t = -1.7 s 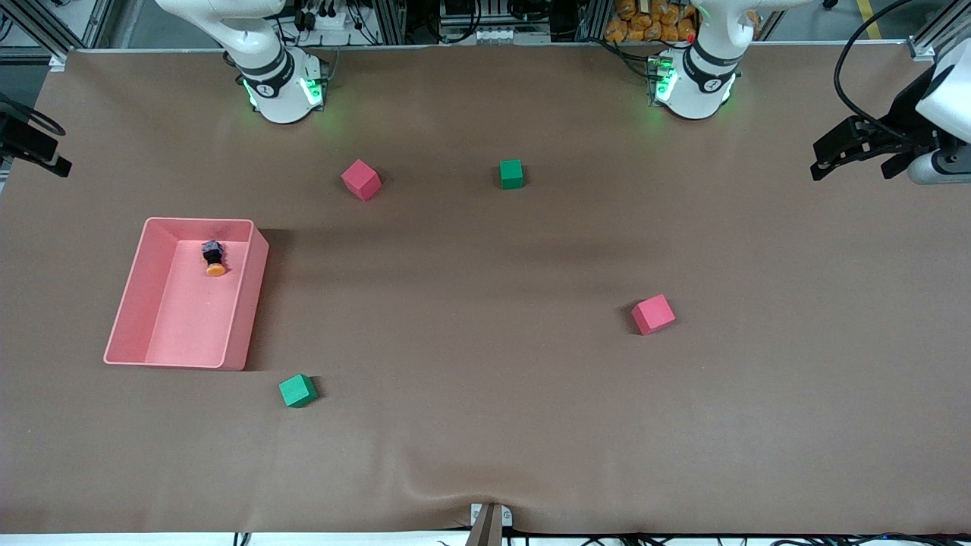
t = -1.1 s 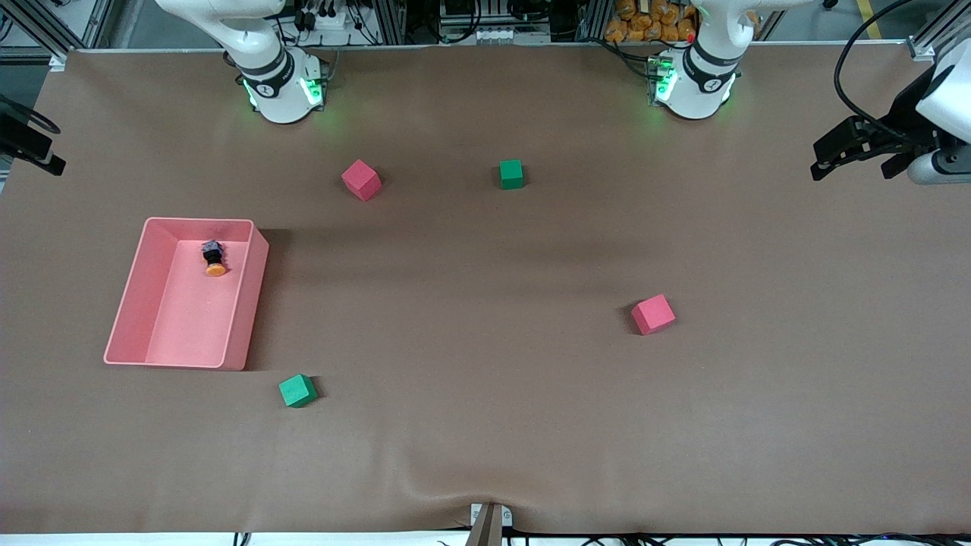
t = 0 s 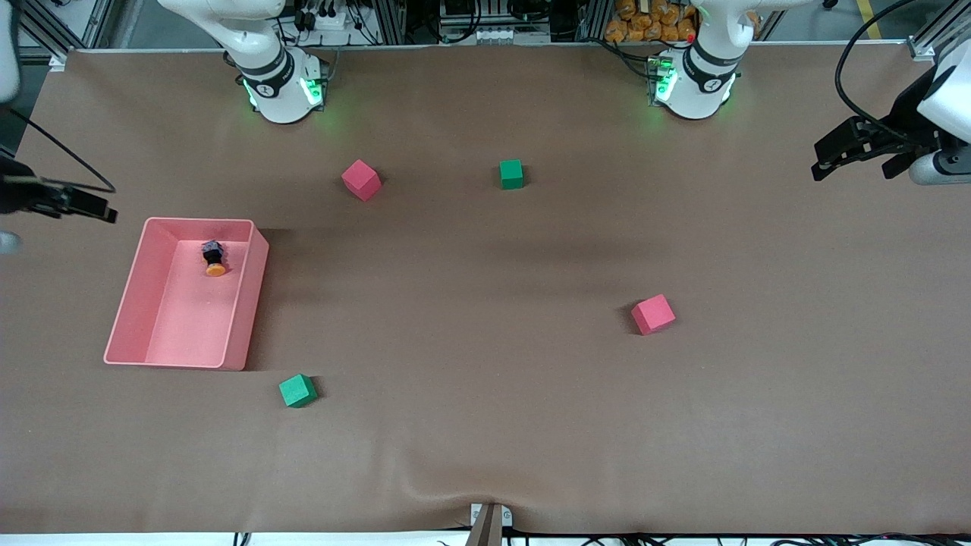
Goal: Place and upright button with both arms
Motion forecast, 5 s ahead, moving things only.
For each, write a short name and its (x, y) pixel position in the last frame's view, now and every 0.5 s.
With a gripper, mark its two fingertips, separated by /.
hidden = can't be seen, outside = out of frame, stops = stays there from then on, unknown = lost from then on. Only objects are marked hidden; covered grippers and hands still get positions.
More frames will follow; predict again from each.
black push button with orange cap: (214, 258) (214, 258) (214, 258) (214, 258) (214, 258) (214, 258) (214, 258) (213, 258) (204, 262) (177, 270) hidden
robot's right gripper: (64, 214)/(114, 218) (132, 237)/(174, 236) (162, 257)/(201, 251) (176, 253)/(213, 248) (181, 256)/(218, 251) (183, 255)/(220, 250) (191, 252)/(226, 247) (205, 250)/(221, 248) (202, 252)/(217, 250) (165, 263)/(183, 260) (202, 274)/(222, 271)

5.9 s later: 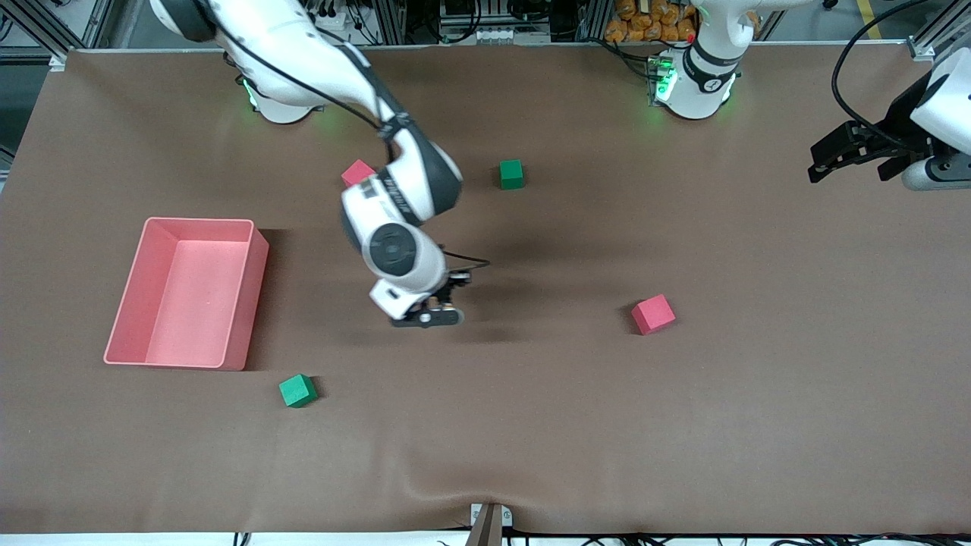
robot's left gripper: (813, 178)/(878, 175) (813, 178)/(878, 175) (813, 178)/(878, 175) (811, 178)/(876, 176) (798, 185)/(861, 183) (735, 198)/(795, 198) (667, 223)/(722, 223) (586, 248)/(637, 245) (545, 279)/(590, 274) (502, 284)/(542, 279) (498, 292)/(538, 286)
robot's right gripper: (435, 285)/(453, 284) (491, 278)/(509, 278) (501, 279)/(519, 281) (491, 281)/(531, 284) (399, 305)/(445, 315) (254, 280)/(304, 286) (127, 236)/(180, 240) (76, 201)/(137, 199) (51, 181)/(113, 176) (38, 179)/(101, 174) (24, 175)/(89, 172)

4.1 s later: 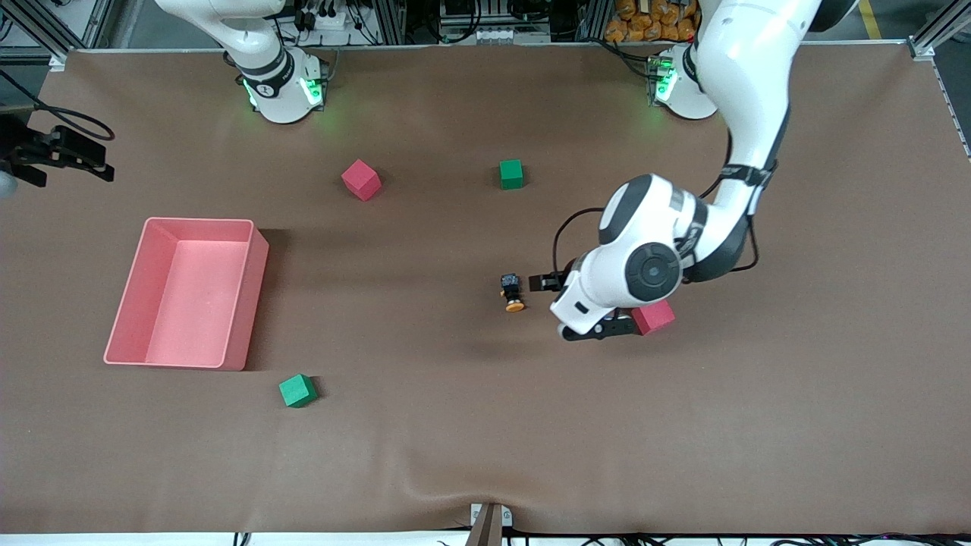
black push button with orange cap: (511, 293) hidden hidden hidden hidden hidden hidden hidden hidden hidden (475, 267)
robot's left gripper: (538, 285)/(581, 280) (499, 285)/(540, 279) (496, 292)/(536, 286) (492, 292)/(527, 287) (489, 290)/(523, 285) (493, 291)/(523, 287) (497, 293)/(523, 289) (501, 292)/(519, 289) (496, 294)/(513, 292) (483, 287)/(501, 283) (461, 272)/(477, 263)
robot's right gripper: (48, 180)/(110, 175) (37, 179)/(101, 174) (23, 175)/(88, 172) (17, 174)/(83, 172) (17, 174)/(83, 172) (17, 175)/(83, 173) (15, 177)/(81, 175) (14, 180)/(80, 178) (11, 180)/(78, 178) (15, 181)/(82, 178) (27, 182)/(94, 177)

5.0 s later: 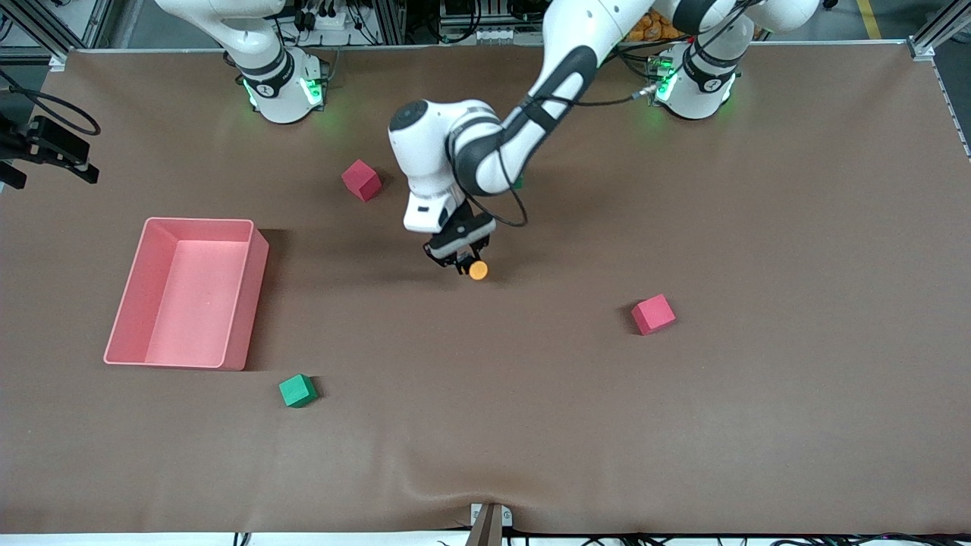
black push button with orange cap: (475, 267) (482, 254) (485, 248) (487, 243) (489, 243) stops
robot's left gripper: (460, 271)/(477, 263) (471, 262)/(487, 252) (478, 255)/(493, 245) (482, 252)/(497, 242) (483, 251)/(498, 242) (488, 255)/(503, 246) (482, 256)/(506, 241) (471, 252)/(503, 233) (459, 230)/(492, 208) (474, 243)/(511, 217) (498, 265)/(544, 242)
robot's right gripper: (27, 182)/(94, 177) (25, 182)/(93, 177) (23, 182)/(90, 178) (24, 182)/(91, 178) (23, 182)/(90, 178) (7, 180)/(74, 178) (12, 182)/(79, 179) (9, 189)/(76, 185) stops

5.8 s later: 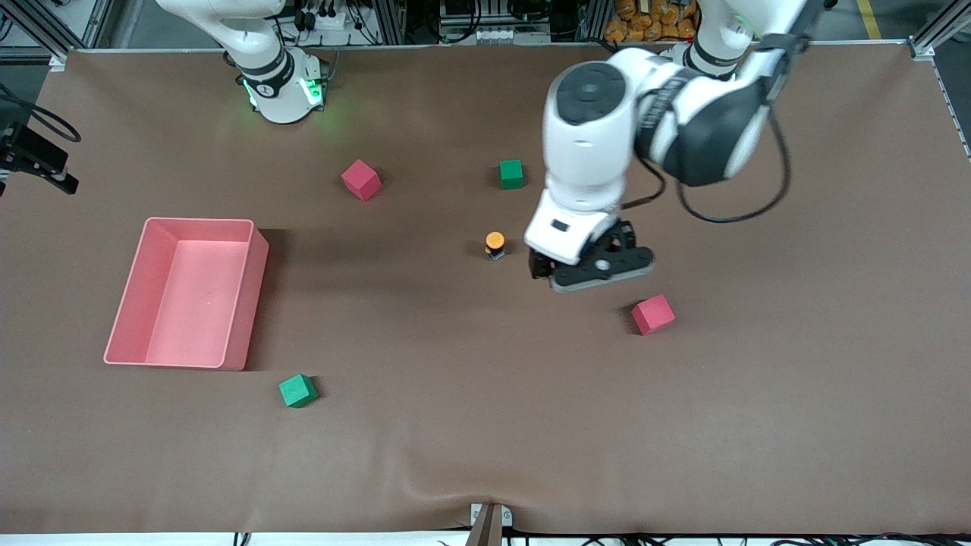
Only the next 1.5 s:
robot's left gripper: (553, 284)/(607, 271) (603, 281)/(661, 270) (715, 236)/(778, 232) (763, 189)/(828, 186)

